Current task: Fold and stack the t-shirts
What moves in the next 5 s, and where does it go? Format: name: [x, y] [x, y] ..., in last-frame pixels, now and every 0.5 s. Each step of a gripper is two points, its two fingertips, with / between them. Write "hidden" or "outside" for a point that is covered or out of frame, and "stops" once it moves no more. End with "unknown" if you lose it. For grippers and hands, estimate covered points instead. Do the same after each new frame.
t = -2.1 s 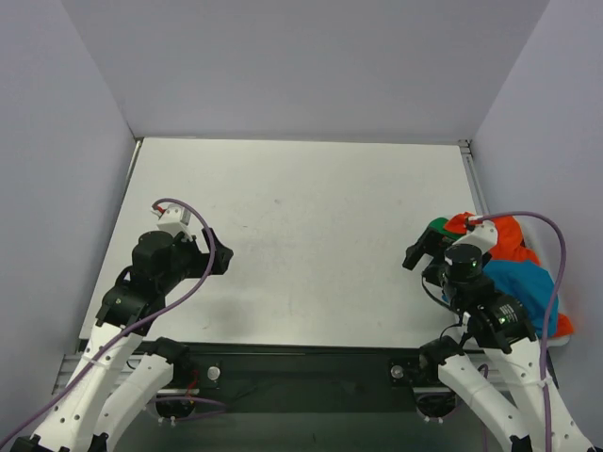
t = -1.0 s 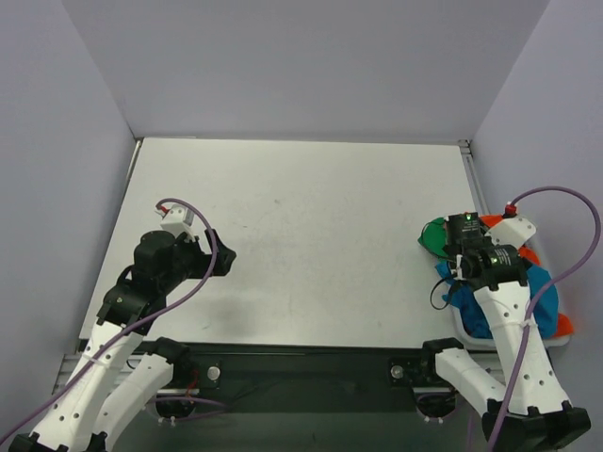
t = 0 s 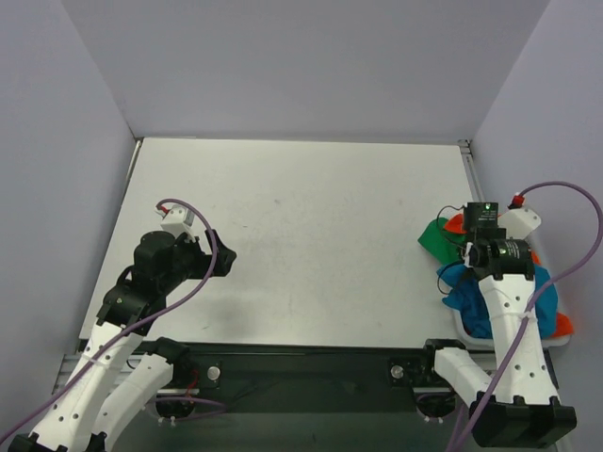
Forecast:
teal blue t-shirt: [500, 298] [408, 249] [279, 184] [259, 198] [259, 199] [259, 199] [261, 203] [274, 218] [291, 233] [293, 233] [288, 239]
robot's left gripper: [205, 253]/[234, 253] [206, 254]/[235, 253] [205, 254]/[235, 253] [206, 255]/[234, 252] [216, 258]/[238, 248] [208, 253]/[228, 242] [210, 252]/[229, 240] [230, 263]/[246, 252] [251, 258]/[267, 250] [267, 247]/[267, 247] [231, 235]/[232, 234]
robot's right gripper: [474, 255]/[477, 258] [432, 170]/[436, 172] [340, 152]/[358, 152] [360, 217]/[394, 220] [305, 235]/[330, 232] [277, 224]/[291, 218] [288, 226]/[292, 224] [307, 222]/[310, 222] [336, 236]/[339, 236] [358, 249]/[361, 250] [323, 298]/[326, 298]

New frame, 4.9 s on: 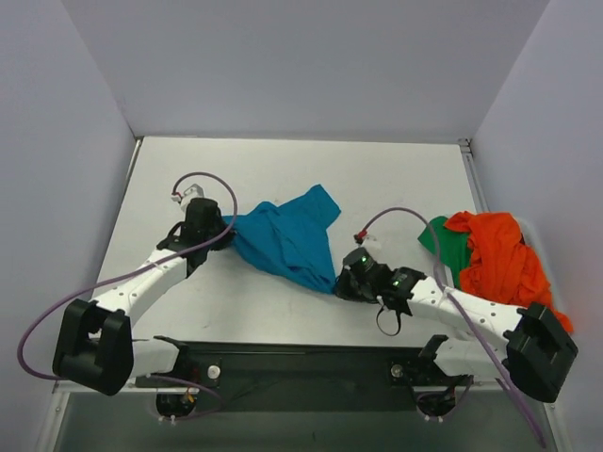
teal blue t-shirt: [288, 238] [283, 246] stops
robot's left gripper: [232, 232]/[232, 232] [234, 246]/[246, 241] [266, 273]/[275, 271] [279, 271]/[290, 268] [283, 271]/[292, 269] [280, 274]/[292, 271] [287, 273]/[289, 272] [288, 266]/[288, 266] [278, 271]/[278, 271] [274, 270]/[274, 270] [267, 260]/[267, 260]
robot's right gripper: [333, 291]/[336, 291] [305, 302]/[323, 302] [315, 246]/[336, 248] [296, 244]/[315, 245] [297, 244]/[315, 245] [289, 241]/[307, 241] [288, 243]/[303, 243] [294, 243]/[298, 243] [285, 249]/[298, 248] [296, 248]/[299, 248] [329, 223]/[332, 223]

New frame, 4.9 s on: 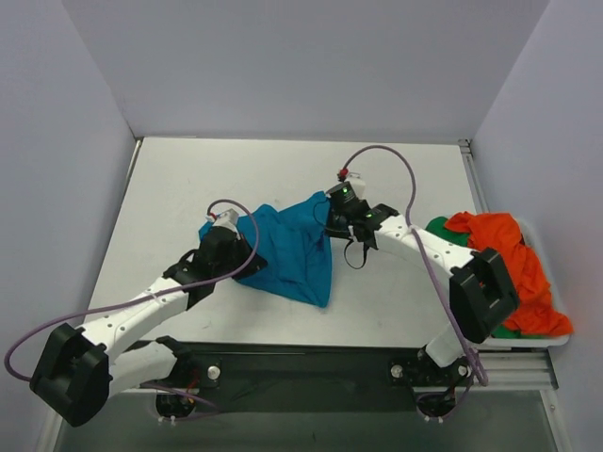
teal blue t-shirt: [279, 249] [284, 250] [285, 250] [285, 250] [286, 248] [288, 246] [293, 202] [305, 189] [294, 182] [282, 141] [291, 186]
robot's left gripper: [266, 263]/[266, 263] [270, 280]/[285, 277] [278, 275]/[289, 273] [277, 276]/[292, 273] [289, 273]/[289, 273] [281, 235]/[281, 235] [227, 142]/[227, 142] [173, 114]/[173, 114] [216, 64]/[216, 64] [176, 60]/[176, 60] [207, 268]/[215, 259]
robot's right gripper: [325, 230]/[328, 230] [340, 243]/[343, 244] [345, 247]/[348, 248] [346, 247]/[349, 248] [349, 244]/[352, 245] [362, 233]/[366, 234] [392, 165]/[395, 167] [433, 140]/[436, 142] [376, 110]/[379, 112] [384, 110]/[388, 111] [363, 260]/[379, 271]

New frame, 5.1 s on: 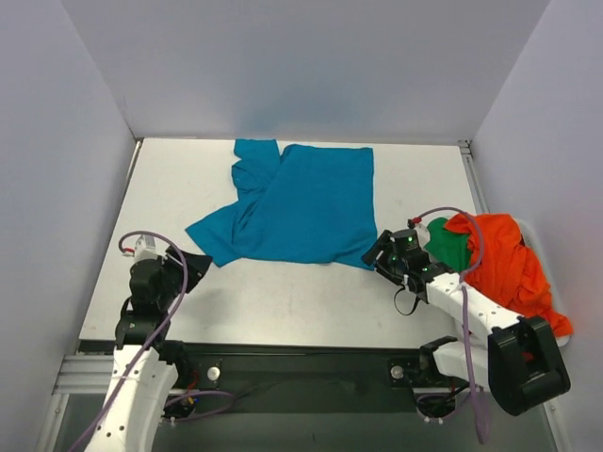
teal blue t-shirt: [295, 206] [297, 208] [297, 208] [297, 208] [297, 209] [302, 220] [304, 226] [304, 226] [304, 226] [302, 230] [294, 249]
robot's left gripper: [202, 265]/[210, 256] [207, 243]/[212, 238] [205, 239]/[215, 230] [206, 245]/[210, 242] [207, 260]/[207, 260] [232, 289]/[232, 289] [227, 257]/[242, 250] [223, 232]/[237, 227] [235, 223]/[244, 220] [241, 229]/[241, 229] [226, 256]/[226, 256]
robot's right gripper: [363, 257]/[380, 268] [369, 247]/[387, 258] [364, 259]/[385, 270] [365, 263]/[383, 272] [375, 267]/[378, 269] [390, 267]/[394, 269] [399, 269]/[402, 271] stops

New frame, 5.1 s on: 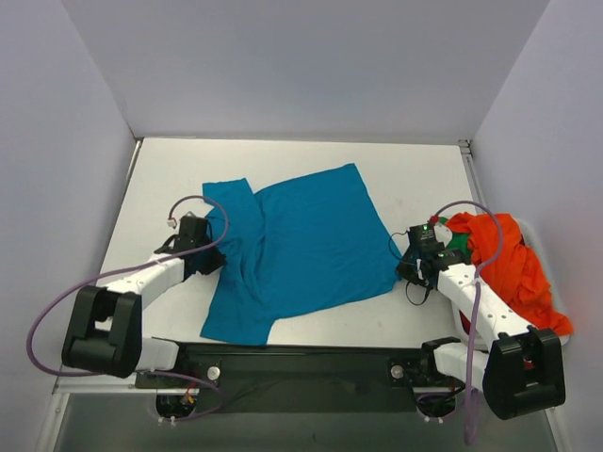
teal blue t-shirt: [292, 252] [288, 256] [286, 258] [286, 258] [286, 258] [292, 257] [306, 252] [287, 248] stops
robot's left gripper: [223, 262]/[224, 262] [214, 265]/[215, 264] [212, 286]/[215, 283] [210, 296]/[210, 296] [210, 305]/[210, 305] [214, 297]/[214, 297] [208, 270]/[208, 270] [187, 261]/[191, 251] [177, 270]/[185, 259] [187, 274]/[190, 269] [190, 269]/[190, 269]
robot's right gripper: [399, 272]/[403, 274] [392, 272]/[401, 276] [362, 259]/[379, 263] [347, 247]/[363, 249] [321, 218]/[337, 219] [341, 212]/[356, 216] [364, 211]/[377, 218] [339, 226]/[361, 234] [361, 268]/[381, 279] [364, 280]/[383, 292] [362, 285]/[382, 295]

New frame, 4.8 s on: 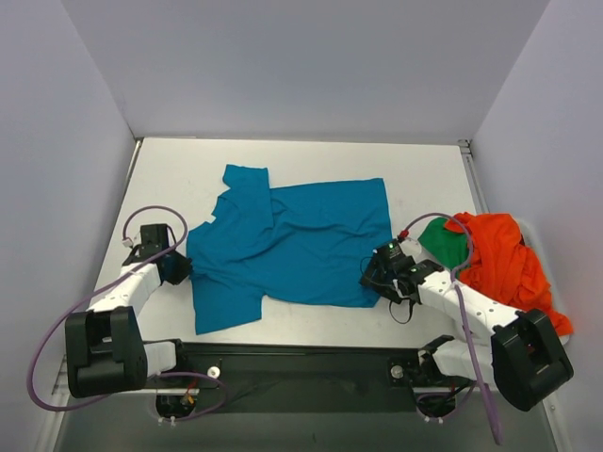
teal blue t-shirt: [287, 248] [287, 248] [287, 248] [287, 248] [287, 248] [281, 236] [270, 225] [272, 203] [279, 179] [286, 154] [290, 194]
robot's left gripper: [190, 271]/[190, 271] [191, 270]/[191, 270] [190, 271]/[192, 268] [186, 273]/[193, 265] [191, 270]/[193, 268] [184, 249]/[184, 249] [148, 187]/[148, 187] [140, 142]/[140, 142] [155, 57]/[155, 57] [159, 125]/[159, 125] [197, 247]/[197, 247]
robot's right gripper: [362, 283]/[382, 293] [356, 278]/[374, 284] [358, 283]/[374, 287] [360, 283]/[371, 285] [363, 283]/[368, 285] [386, 265]/[389, 266] [432, 227]/[435, 229] [455, 187]/[458, 188] [414, 97]/[417, 99] [412, 155]/[414, 157] [392, 240]/[394, 243]

